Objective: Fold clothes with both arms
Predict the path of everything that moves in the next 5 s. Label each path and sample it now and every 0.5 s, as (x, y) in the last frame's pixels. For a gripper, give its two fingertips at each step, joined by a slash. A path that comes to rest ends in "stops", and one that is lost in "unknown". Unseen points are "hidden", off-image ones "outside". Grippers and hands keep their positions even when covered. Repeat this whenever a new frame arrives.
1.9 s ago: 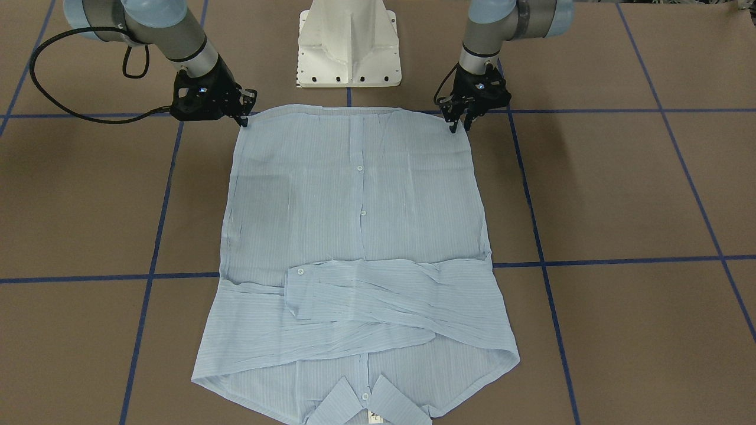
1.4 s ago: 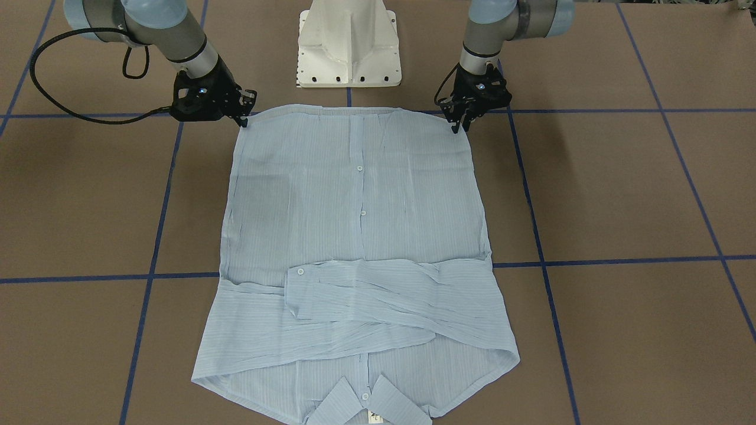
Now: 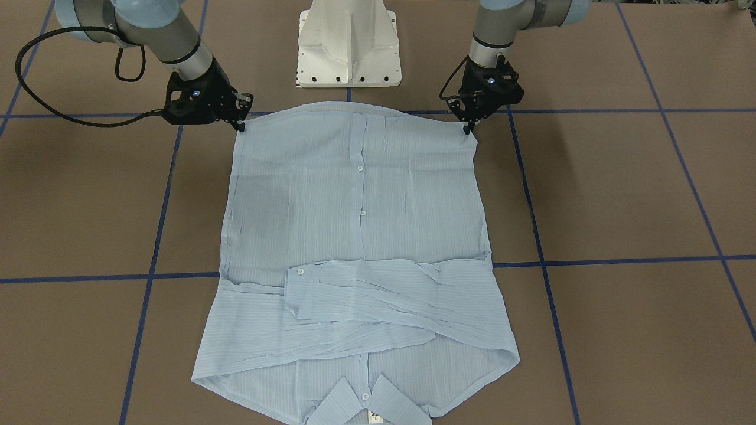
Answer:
light blue shirt: (358, 268) (358, 274) (358, 276) (358, 276) (358, 283) (358, 289) (358, 297) (358, 309) (358, 318) stops
robot's left gripper: (470, 137)/(470, 137) (474, 140)/(474, 140) (475, 139)/(475, 139) (470, 137)/(470, 137) (465, 140)/(465, 140) (479, 153)/(479, 153) (482, 183)/(481, 183) (502, 226)/(502, 226) (515, 273)/(515, 273) (522, 294)/(522, 294) (519, 316)/(519, 316)
robot's right gripper: (240, 132)/(240, 132) (233, 136)/(233, 136) (229, 139)/(229, 139) (219, 143)/(219, 143) (216, 143)/(216, 143) (207, 149)/(207, 149) (208, 187)/(208, 187) (206, 238)/(206, 238) (211, 286)/(211, 286) (210, 325)/(210, 325) (204, 343)/(204, 343)

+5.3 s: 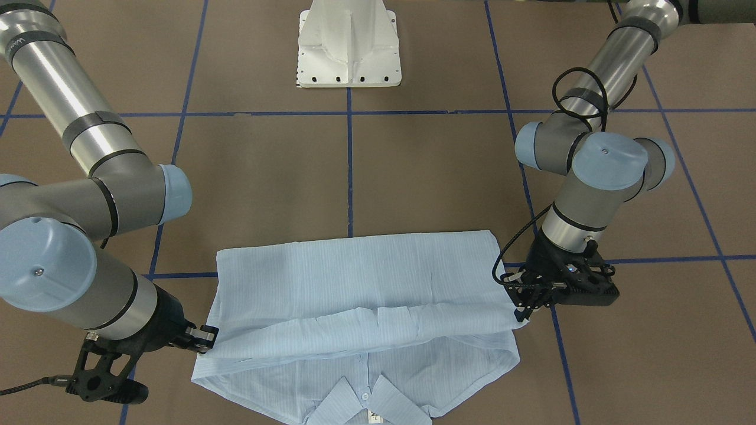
light blue shirt: (358, 322) (358, 322) (358, 322) (358, 322) (358, 322) (358, 322) (358, 322) (353, 319) (345, 315) (317, 282) (295, 250)
robot's left gripper: (519, 319)/(519, 319) (515, 319)/(514, 319) (533, 318)/(503, 317) (547, 312)/(501, 310) (551, 301)/(505, 298) (550, 298)/(504, 295) (550, 297)/(504, 295) (551, 297)/(505, 295) (552, 297)/(508, 295) (553, 294)/(509, 292) (555, 289)/(512, 286)
robot's right gripper: (205, 347)/(205, 347) (211, 348)/(211, 348) (213, 349)/(204, 349) (231, 336)/(190, 333) (238, 285)/(195, 285) (234, 260)/(194, 260) (237, 254)/(207, 254) (223, 255)/(222, 255) (210, 241)/(210, 241) (195, 178)/(195, 178) (227, 93)/(227, 93)

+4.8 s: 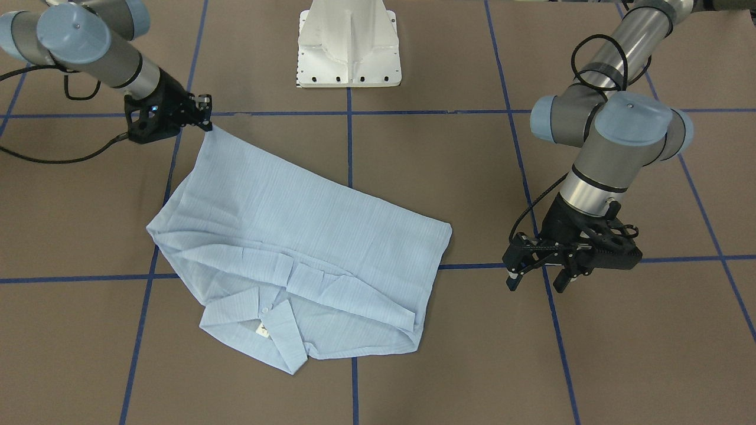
light blue shirt: (298, 260) (292, 237) (287, 215) (283, 198) stops
robot's left gripper: (555, 290)/(511, 288) (555, 288)/(512, 285) (545, 276)/(501, 273) (479, 228)/(441, 229) (436, 194)/(402, 203) (434, 197)/(402, 207) (432, 198)/(402, 208) (431, 199)/(402, 209) (425, 200)/(403, 206) (412, 201)/(410, 202) (413, 206)/(413, 206)
robot's right gripper: (212, 126)/(212, 126) (235, 65)/(235, 65) (242, 57)/(227, 65) (239, 83)/(204, 99) (233, 111)/(194, 125) stops

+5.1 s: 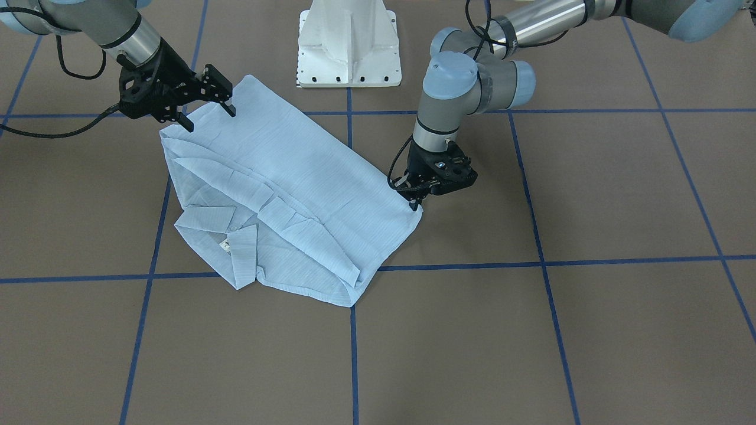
light blue shirt: (283, 199) (297, 222) (311, 244) (321, 261) stops
robot's left gripper: (413, 209)/(413, 209) (414, 266)/(414, 266) (420, 337)/(420, 337) (401, 366)/(401, 366) (407, 366)/(389, 368) (436, 339)/(392, 340) (482, 280)/(441, 281) (495, 206)/(454, 204) (484, 192)/(444, 189) (479, 190)/(439, 187) (472, 187)/(432, 184)
robot's right gripper: (234, 115)/(195, 130) (233, 116)/(194, 130) (232, 117)/(194, 132) (230, 121)/(191, 134) (229, 124)/(190, 137) (238, 130)/(198, 143) (278, 135)/(236, 145) (305, 147)/(265, 157) (300, 156)/(262, 165) (297, 158)/(259, 167) (289, 161)/(252, 171)

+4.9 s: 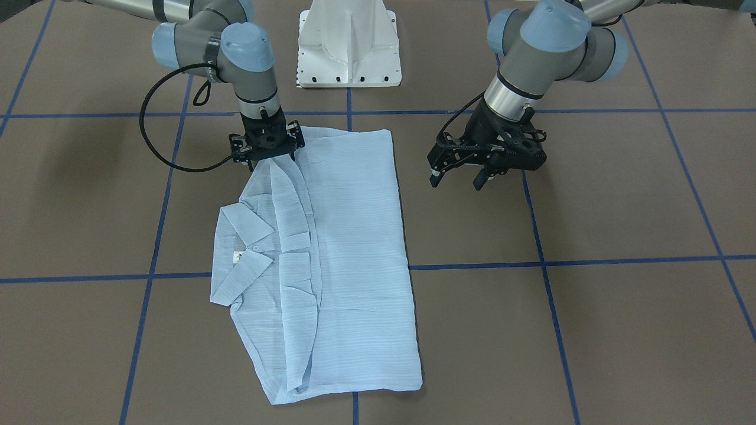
robot's left gripper: (474, 188)/(434, 185) (461, 182)/(422, 179) (456, 181)/(417, 177) (453, 180)/(413, 176) (454, 182)/(414, 179) (454, 184)/(415, 181) (453, 183)/(414, 180) (448, 182)/(408, 178) (443, 179)/(403, 175) (422, 161)/(384, 157) (395, 132)/(360, 132)
robot's right gripper: (291, 160)/(253, 169) (270, 166)/(231, 176) (230, 162)/(190, 169) (244, 166)/(203, 176) (291, 192)/(252, 205) (291, 204)/(252, 218) (279, 211)/(240, 225) (235, 228)/(194, 243) (197, 240)/(151, 256) (205, 224)/(160, 242) (200, 190)/(154, 205)

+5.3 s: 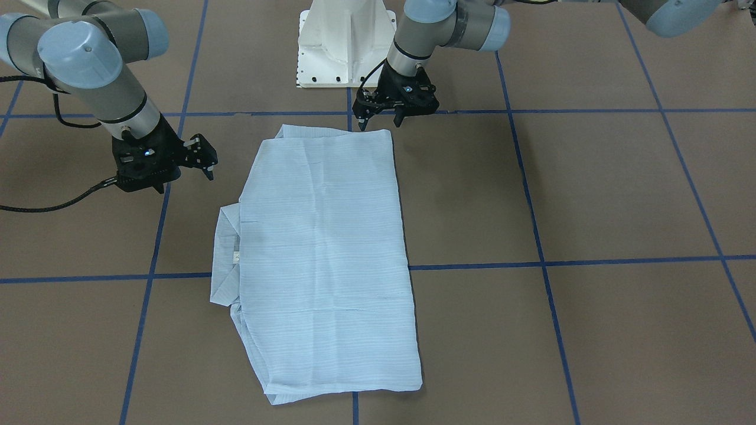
robot's left gripper: (394, 126)/(362, 129) (396, 131)/(367, 135) (394, 133)/(367, 137) (393, 134)/(367, 138) (390, 136)/(367, 139) (389, 137)/(368, 140) (387, 139)/(370, 142) (388, 143)/(374, 145) (385, 143)/(376, 145) stops
robot's right gripper: (211, 178)/(166, 190) (221, 169)/(177, 180) (222, 168)/(178, 180) (222, 168)/(178, 180) (222, 168)/(178, 179) (222, 168)/(178, 180) (222, 168)/(178, 180) (222, 168)/(178, 179) (223, 168)/(179, 179) (233, 163)/(190, 173) (274, 147)/(233, 149)

